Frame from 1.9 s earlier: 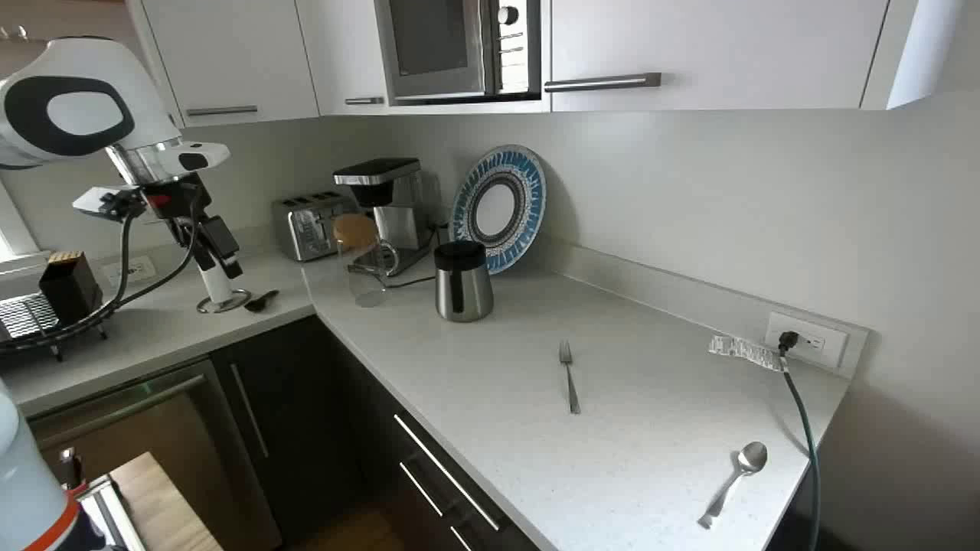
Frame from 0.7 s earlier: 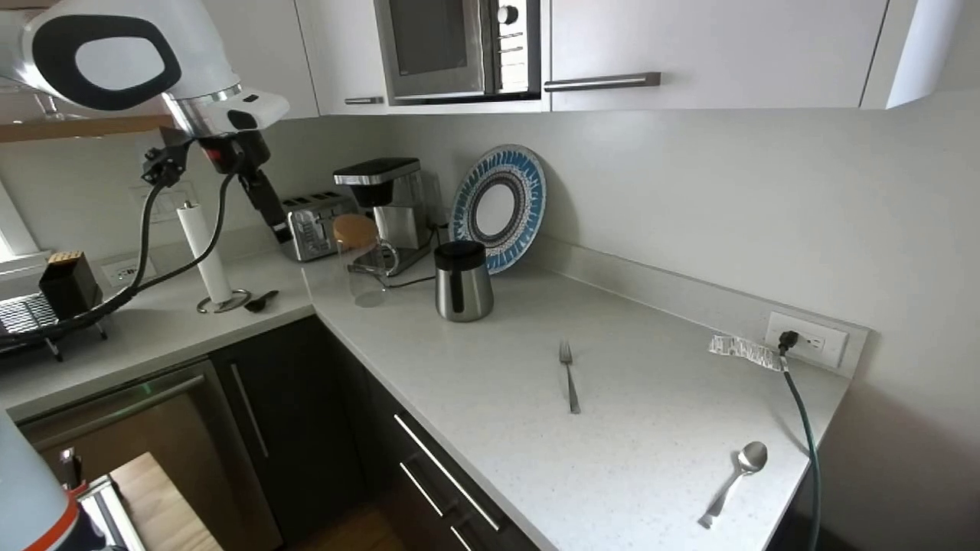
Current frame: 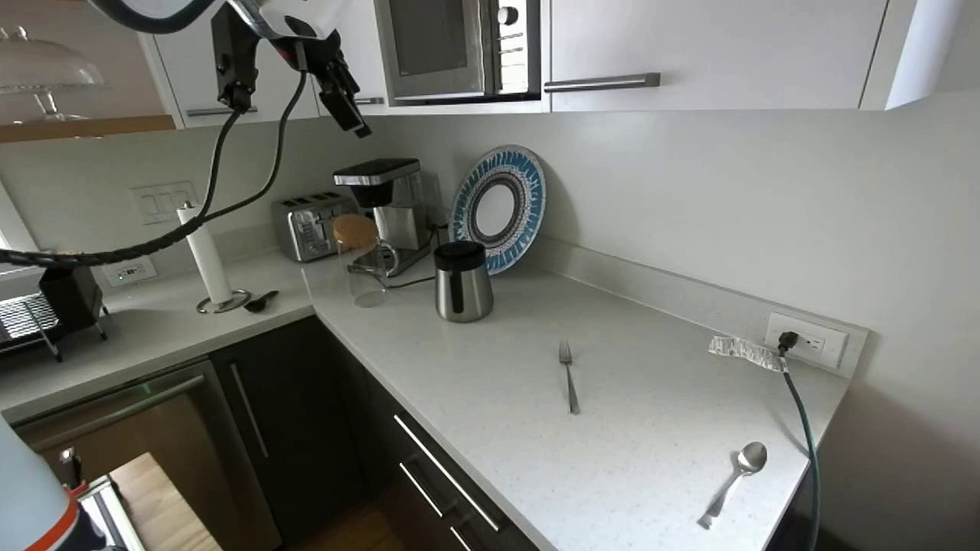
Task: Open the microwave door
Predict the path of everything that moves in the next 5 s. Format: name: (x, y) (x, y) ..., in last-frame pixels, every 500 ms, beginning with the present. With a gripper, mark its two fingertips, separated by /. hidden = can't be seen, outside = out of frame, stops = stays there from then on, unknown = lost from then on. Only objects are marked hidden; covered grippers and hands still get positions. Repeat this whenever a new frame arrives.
gripper: (367, 136)/(355, 97) (374, 132)/(362, 93) (423, 118)/(415, 73) (459, 82)/(456, 57) (472, 58)/(472, 57) (483, 62)/(483, 62) (483, 63)/(483, 62) (479, 60)/(479, 59) (470, 71)/(470, 71) (479, 77)/(479, 77) (481, 70)/(481, 70)

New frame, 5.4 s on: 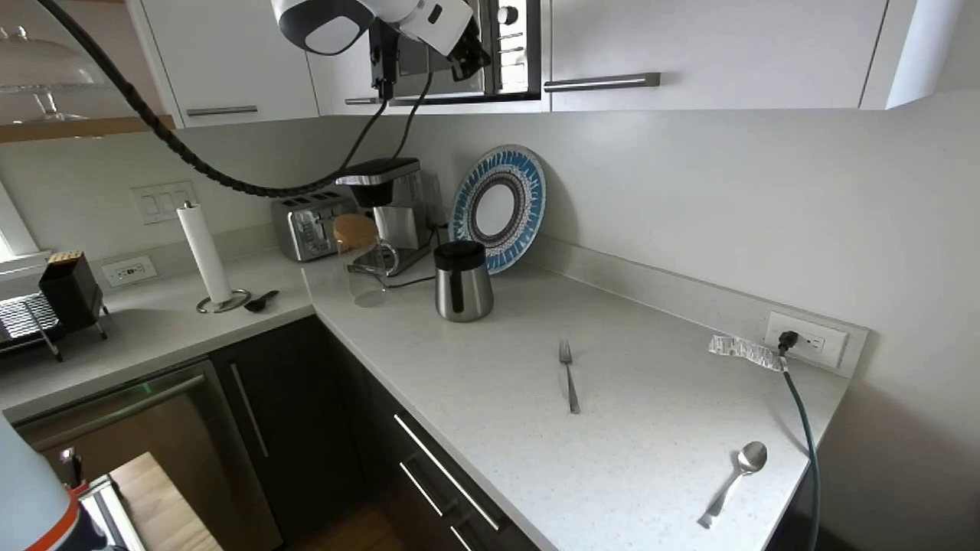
microwave door: (436, 43) (435, 43) (433, 43) (426, 43) (398, 44) (370, 45) (349, 46) (349, 46) (346, 46) (342, 47) (337, 47)
gripper: (485, 64)/(485, 64) (487, 58)/(487, 57) (487, 58)/(487, 58) (465, 60)/(465, 60) (375, 50)/(375, 50) (270, 43)/(270, 43) (262, 64)/(261, 61) (359, 56)/(348, 30) (364, 47)/(348, 2) (333, 37)/outside (280, 39)/outside

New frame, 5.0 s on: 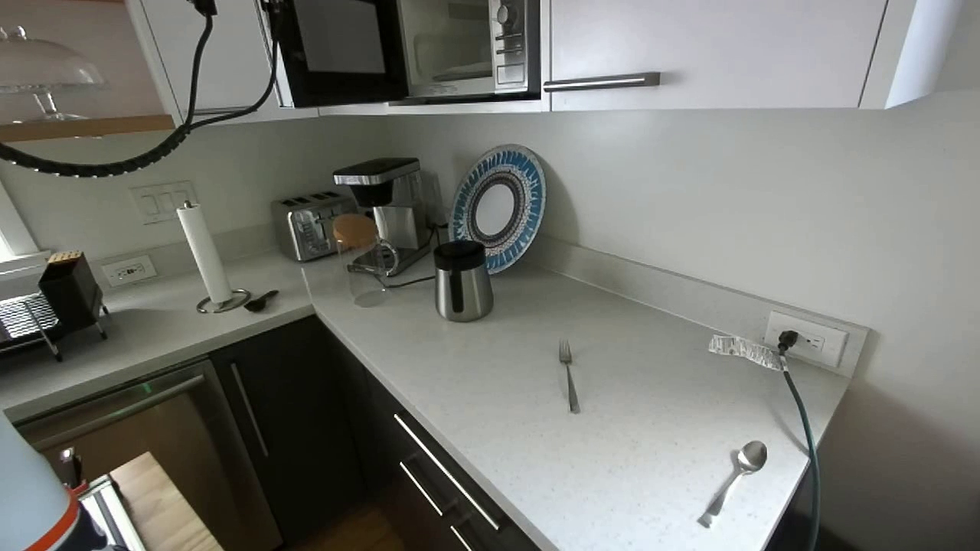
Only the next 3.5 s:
gripper: (280, 39)/outside (233, 32)/outside (211, 35)/outside (208, 40)/outside (183, 44)/(174, 2) (153, 35)/(138, 3) (279, 57)/(246, 40) (394, 153)/(359, 139)

